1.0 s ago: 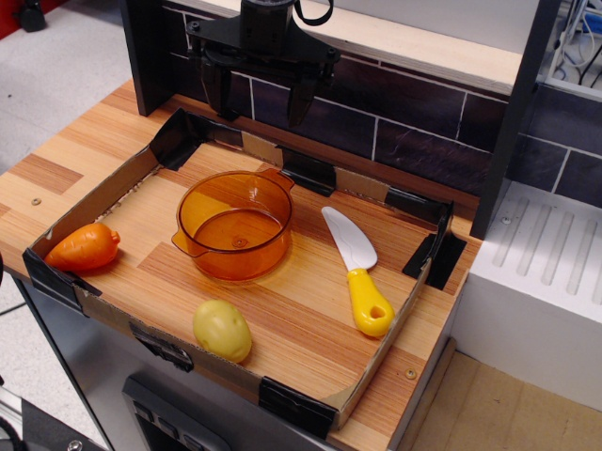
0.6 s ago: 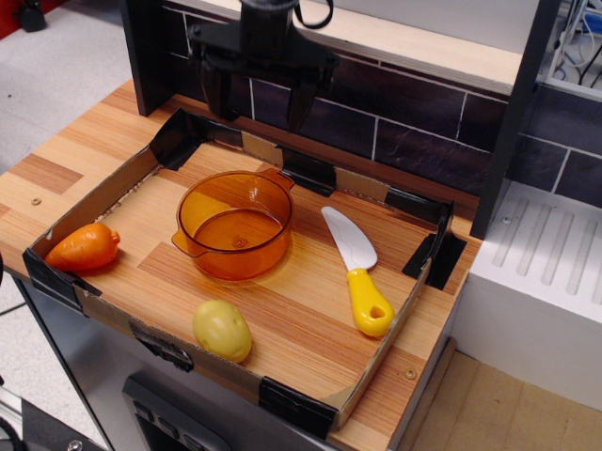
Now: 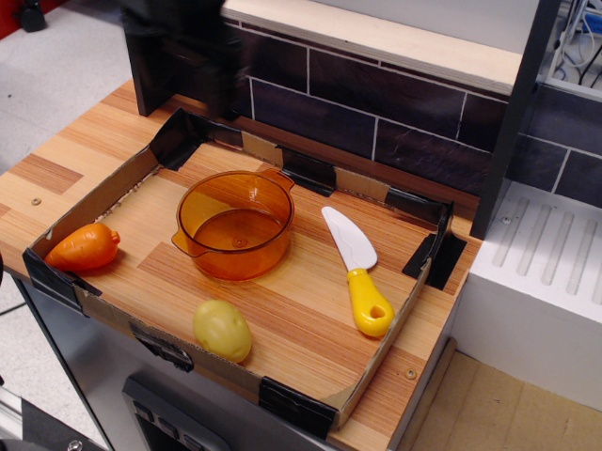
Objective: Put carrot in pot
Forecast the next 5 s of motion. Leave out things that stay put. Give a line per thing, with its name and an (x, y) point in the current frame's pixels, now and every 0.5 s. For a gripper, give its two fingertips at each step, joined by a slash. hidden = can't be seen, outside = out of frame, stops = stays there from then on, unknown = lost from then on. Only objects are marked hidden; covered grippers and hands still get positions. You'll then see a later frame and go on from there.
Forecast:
orange toy carrot: (85, 248) (85, 248) (85, 248) (85, 248) (85, 248) (84, 245) (81, 236) (127, 190) (201, 156) (231, 212) (231, 218)
black robot gripper: (156, 97)/(220, 116) (118, 126)/(147, 164) (110, 171)/(131, 213) (102, 216)/(115, 263) (100, 236)/(111, 279) (101, 241)/(111, 278) (102, 224)/(113, 257) (152, 178)/(165, 210) (228, 143)/(241, 174) (234, 152)/(257, 191) (237, 153)/(262, 195)

